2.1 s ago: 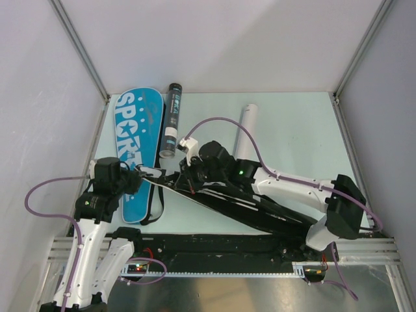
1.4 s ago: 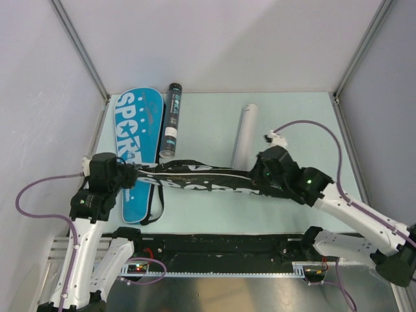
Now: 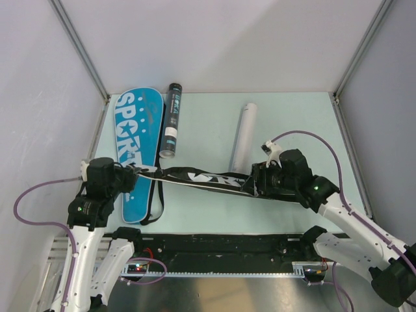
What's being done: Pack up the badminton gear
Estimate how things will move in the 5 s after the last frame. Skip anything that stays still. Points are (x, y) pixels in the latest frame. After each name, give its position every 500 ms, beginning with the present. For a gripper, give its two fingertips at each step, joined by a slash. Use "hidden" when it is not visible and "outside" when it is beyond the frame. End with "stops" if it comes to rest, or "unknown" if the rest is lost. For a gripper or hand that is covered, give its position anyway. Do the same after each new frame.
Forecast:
black racket bag: (229, 183) (230, 185) (230, 185) (230, 186) (230, 187) (230, 188) (230, 188) (230, 188) (230, 192) (230, 192) (229, 186)
robot's right gripper: (241, 188)/(253, 184) (246, 194)/(254, 192) (246, 193)/(251, 192) (251, 186)/(251, 186) (243, 194)/(250, 195) (244, 194)/(244, 194) (249, 188)/(249, 188) (243, 193)/(250, 195) (237, 203)/(238, 203) (240, 199)/(240, 199) (260, 196)/(260, 196)

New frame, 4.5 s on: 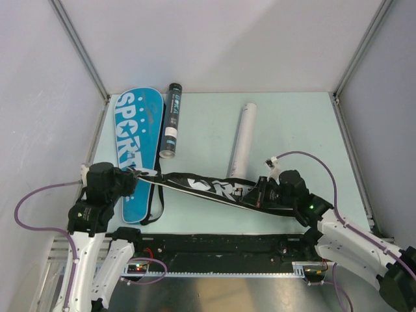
black racket bag: (230, 192) (228, 186) (228, 182) (226, 183) (225, 182) (225, 181) (225, 181) (216, 165) (254, 129) (297, 130) (303, 133)
robot's left gripper: (139, 172)/(139, 172) (139, 172)/(139, 172) (138, 172)/(138, 172) (136, 172)/(136, 172) (136, 173)/(136, 173) (135, 173)/(135, 173) (135, 172)/(135, 172) (129, 172)/(134, 156) (134, 161)/(146, 145) (139, 165)/(156, 157) (135, 167)/(154, 161)
robot's right gripper: (241, 199)/(241, 199) (261, 196)/(261, 196) (293, 183)/(293, 183) (325, 181)/(325, 181) (318, 181)/(320, 183) (273, 159)/(287, 156) (223, 200)/(231, 180) (225, 177)/(225, 177) (270, 132)/(270, 132) (310, 131)/(310, 131) (309, 129)/(309, 129)

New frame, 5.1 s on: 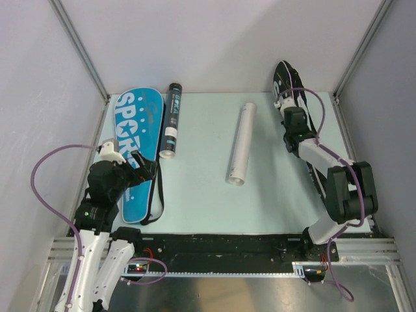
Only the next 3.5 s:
black racket bag: (302, 133) (296, 135) (289, 141) (290, 145) stops
robot's left gripper: (134, 168)/(154, 162) (133, 168)/(153, 162) (133, 168)/(153, 162) (133, 168)/(153, 162) (133, 169)/(153, 162) (132, 169)/(153, 162) (138, 167)/(157, 162) (144, 160)/(162, 161)
robot's right gripper: (305, 129)/(305, 129) (292, 136)/(292, 136) (285, 148)/(285, 148) (288, 155)/(288, 154) (293, 153)/(294, 153) (272, 154)/(287, 141) (241, 166)/(262, 157) (236, 174)/(259, 169)

